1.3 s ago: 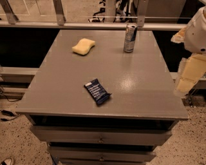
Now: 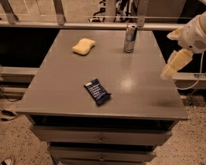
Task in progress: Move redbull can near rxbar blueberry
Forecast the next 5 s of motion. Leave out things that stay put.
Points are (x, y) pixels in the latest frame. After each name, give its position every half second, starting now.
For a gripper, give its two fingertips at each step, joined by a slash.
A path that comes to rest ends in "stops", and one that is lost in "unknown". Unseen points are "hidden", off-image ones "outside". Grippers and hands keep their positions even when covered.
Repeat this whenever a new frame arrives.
silver and blue Red Bull can: (130, 38) (130, 38) (130, 38) (130, 38) (130, 38) (130, 38) (131, 38) (132, 37) (134, 36) (137, 35) (137, 37)
robot gripper: (164, 77)/(168, 36) (157, 75)/(164, 38) (148, 69)/(157, 37) (137, 62)/(150, 35) (131, 56)/(146, 33) (126, 51)/(144, 29) (125, 45)/(140, 29) (127, 40)/(136, 32) (129, 37)/(137, 32) (131, 37)/(140, 31) (131, 40)/(140, 33)

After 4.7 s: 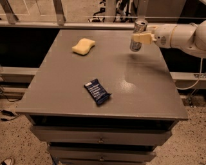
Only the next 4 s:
silver and blue Red Bull can: (138, 35) (137, 40) (132, 52) (127, 65) (122, 74) (118, 77) stops
robot gripper: (132, 37)/(141, 31) (131, 42)/(140, 34) (126, 55)/(135, 45) (121, 69)/(130, 57) (116, 78)/(124, 64) (112, 82)/(121, 67) (111, 84)/(120, 69) (114, 94)/(123, 64) (127, 93)/(135, 56)

